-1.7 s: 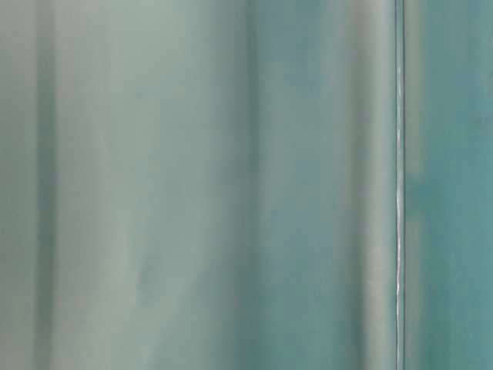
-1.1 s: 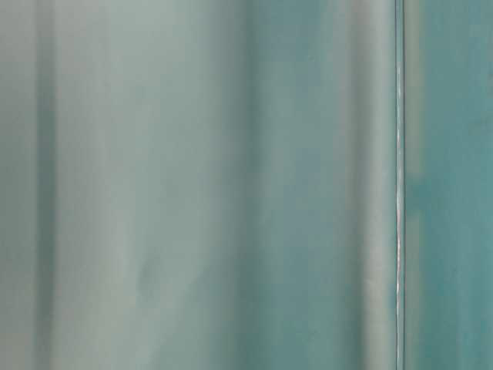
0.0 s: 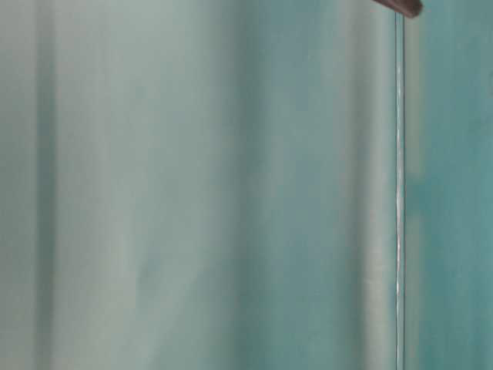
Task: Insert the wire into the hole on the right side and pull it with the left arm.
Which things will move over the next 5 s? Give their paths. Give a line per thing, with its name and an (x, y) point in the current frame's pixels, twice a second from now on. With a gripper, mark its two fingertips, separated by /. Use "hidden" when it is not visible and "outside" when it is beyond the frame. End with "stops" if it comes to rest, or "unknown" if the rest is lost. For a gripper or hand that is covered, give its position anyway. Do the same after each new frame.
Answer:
right gripper: (417, 12)/(447, 0) (473, 45)/(491, 19) (491, 72)/(491, 48) (491, 83)/(491, 58) (491, 90)/(491, 67) (491, 87)/(491, 72) (491, 84)/(491, 77) (491, 92)/(491, 87) (475, 91)/(477, 84) (443, 81)/(449, 73) (412, 70)/(422, 61)
left gripper: outside (439, 351)/(464, 368) (458, 341)/(488, 357) (463, 335)/(491, 349) (466, 330)/(491, 342) (466, 330)/(491, 342) (466, 330)/(491, 342) (466, 330)/(491, 341) (459, 323)/(487, 335) (448, 312)/(475, 323) (437, 302)/(465, 312)

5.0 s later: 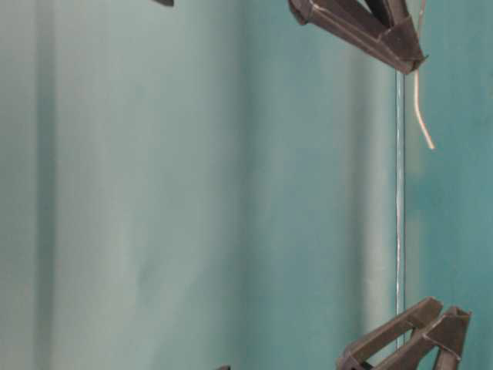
thin white wire: (418, 80) (420, 68) (467, 58) hidden hidden hidden hidden hidden hidden hidden hidden
right gripper: (412, 71)/(422, 62) (417, 41)/(427, 34) (462, 17)/(473, 11) outside outside outside outside outside outside outside outside
left gripper: (437, 301)/(465, 312) (448, 298)/(477, 316) (482, 293)/(491, 316) outside outside outside outside outside outside outside outside

